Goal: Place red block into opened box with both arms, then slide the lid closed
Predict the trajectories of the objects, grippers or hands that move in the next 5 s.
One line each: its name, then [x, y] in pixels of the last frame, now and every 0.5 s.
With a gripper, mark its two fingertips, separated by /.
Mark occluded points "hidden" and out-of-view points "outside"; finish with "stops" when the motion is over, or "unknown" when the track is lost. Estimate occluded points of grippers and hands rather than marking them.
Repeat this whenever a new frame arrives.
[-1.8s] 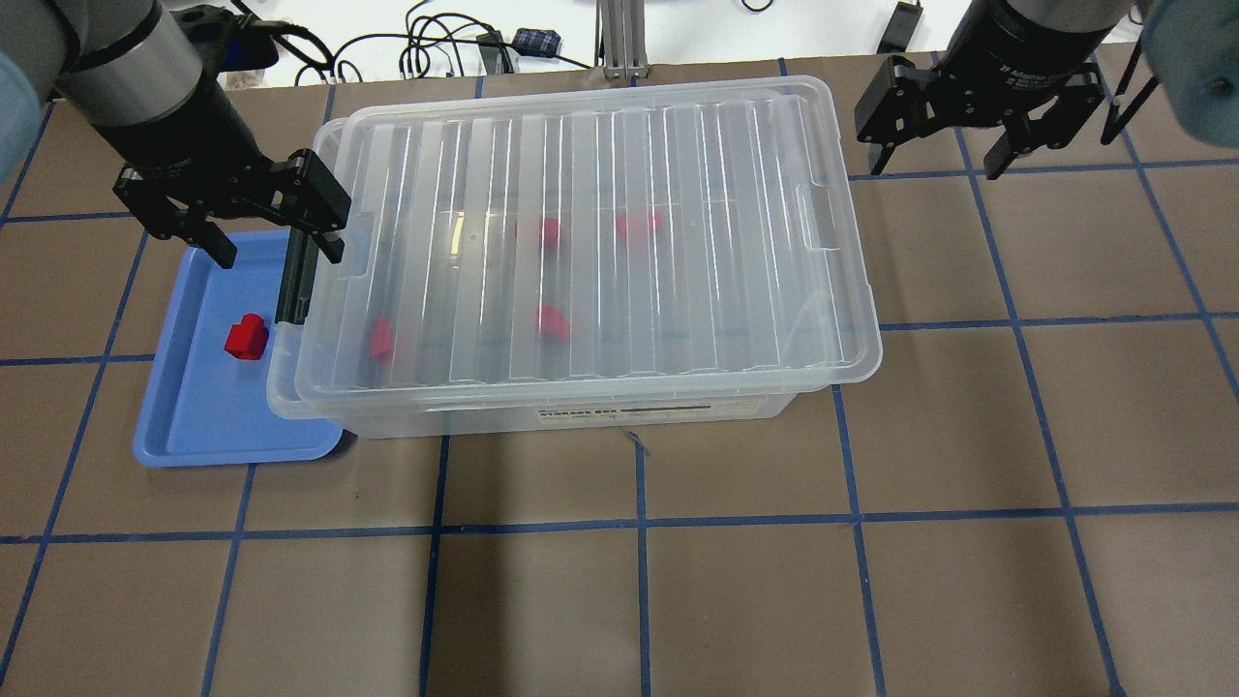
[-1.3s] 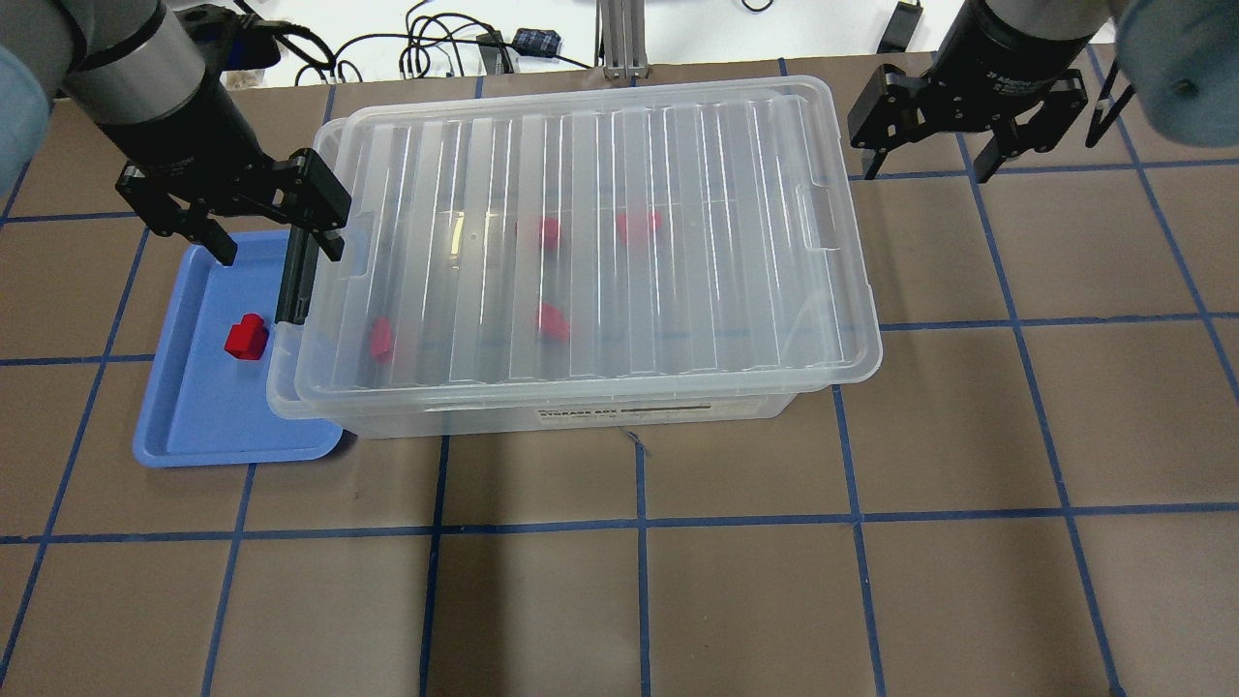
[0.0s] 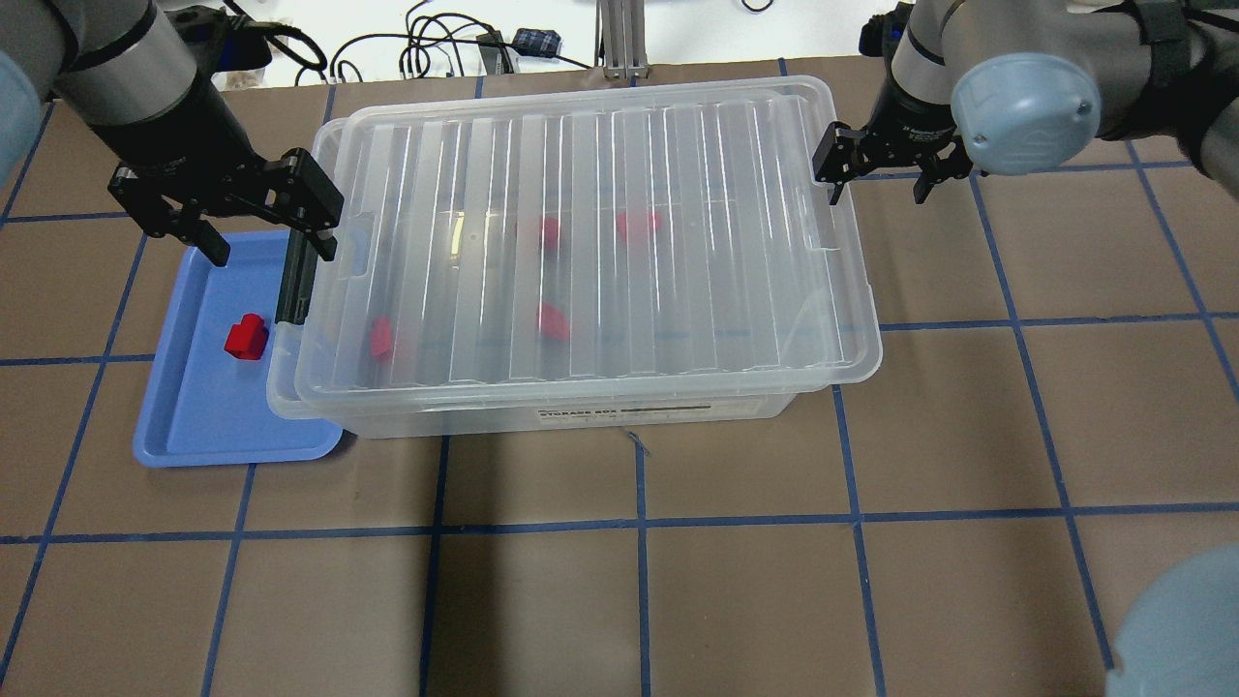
clear plastic lid: [583, 240] [611, 239] [642, 238] [730, 232] [771, 230] stops
red block: [246, 337] [246, 337] [246, 337] [246, 337] [246, 337] [246, 337] [246, 337] [246, 337] [246, 337] [240, 336] [223, 312]
robot's left gripper: [230, 258]/[328, 252] [228, 255]/[324, 248] [194, 255]/[290, 243] [174, 256]/[270, 243] [130, 262]/[221, 253] [94, 279]/[170, 278] [125, 311]/[190, 313] [167, 332]/[225, 334] [198, 341]/[252, 340] [218, 345]/[256, 344] [224, 322]/[240, 322]
robot's right gripper: [834, 197]/[914, 196] [838, 196]/[916, 192] [887, 190]/[965, 183] [979, 187]/[1058, 181] [1019, 189]/[1098, 183] [1021, 188]/[1100, 181] [1034, 152]/[1119, 144] [1039, 126]/[1141, 124] [895, 139]/[1001, 147] [819, 159]/[925, 170] [815, 162]/[921, 173]

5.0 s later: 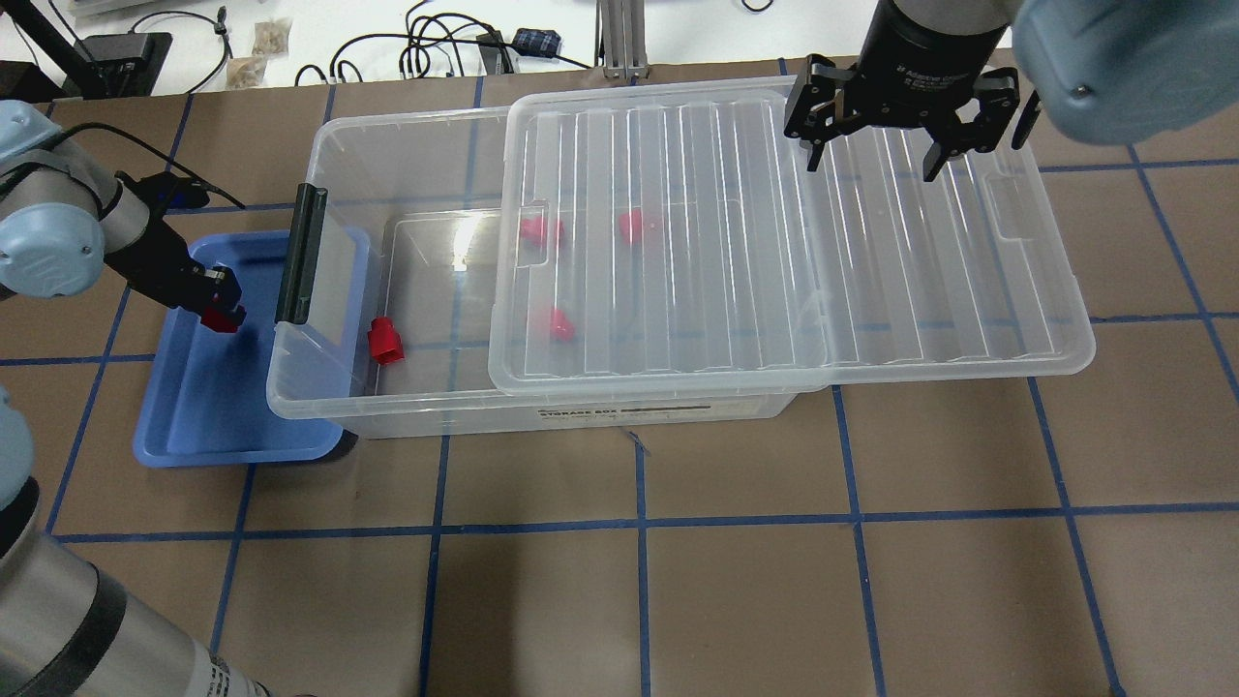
red block: [223, 312] [188, 240] [204, 197] [300, 234] [388, 271] [404, 301] [413, 322] [420, 333] [425, 336] stops
robot's left gripper: [223, 321]/[240, 321] [184, 250]/[203, 250] [209, 204]/[233, 203] [331, 229]/[354, 227] [387, 280]/[407, 278] [406, 309]/[425, 308] [413, 330]/[432, 329] [419, 341]/[438, 340] [418, 344]/[441, 343] [394, 329]/[454, 324] [372, 281]/[439, 275]
robot's right gripper: [815, 162]/[921, 173] [814, 163]/[920, 173] [814, 165]/[919, 174] [814, 164]/[919, 174] [814, 164]/[919, 174] [814, 165]/[919, 175] [814, 166]/[920, 175] [814, 166]/[920, 175] [814, 166]/[920, 175] [819, 162]/[924, 171] [955, 143]/[1060, 139]

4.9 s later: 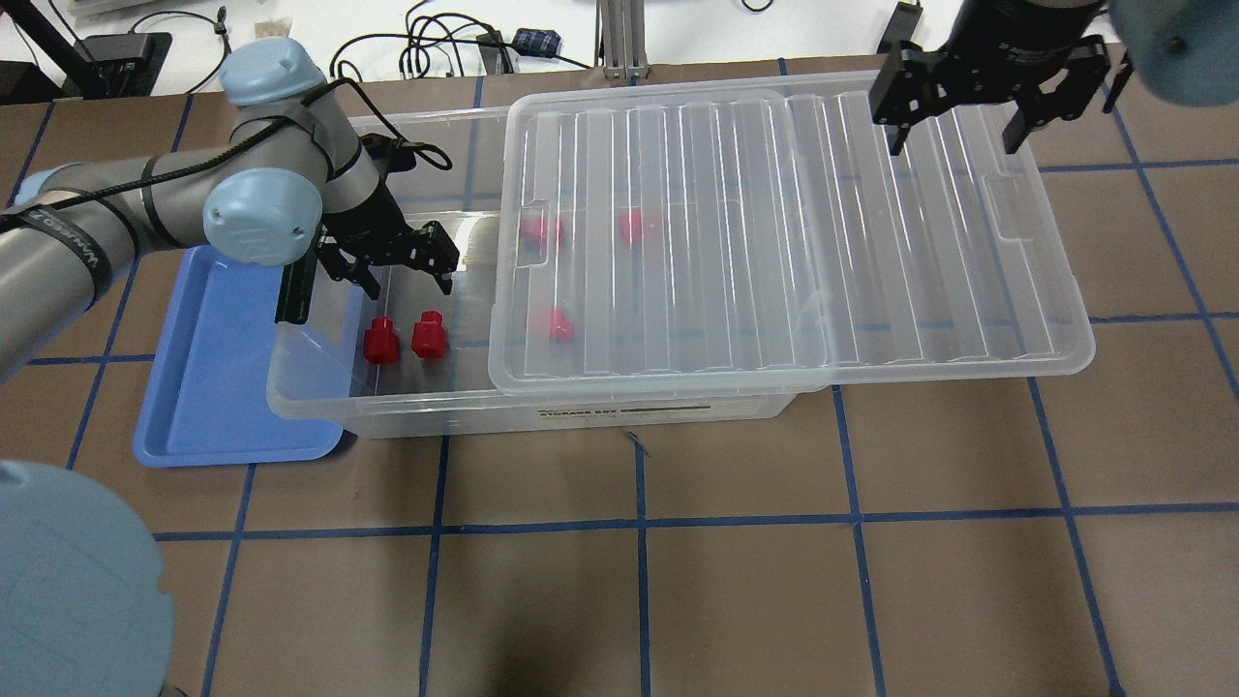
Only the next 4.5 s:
clear plastic lid: [774, 230] [774, 230] [774, 230] [774, 230] [756, 230] [728, 230] [654, 235] [601, 238] [585, 238] [585, 238]
robot's left gripper: [381, 296]/[447, 290] [335, 239]/[410, 233] [282, 223]/[370, 215] [250, 249]/[344, 244] [242, 266]/[338, 262] stops
robot's right gripper: [897, 147]/[1002, 146] [1093, 163]/[1193, 156] [1097, 195]/[1183, 190] [1066, 213]/[1147, 210] [1029, 210]/[1107, 206] [996, 207]/[1072, 205] [922, 205]/[998, 203] [871, 205]/[948, 204] [857, 196]/[935, 194] [878, 137]/[971, 135]

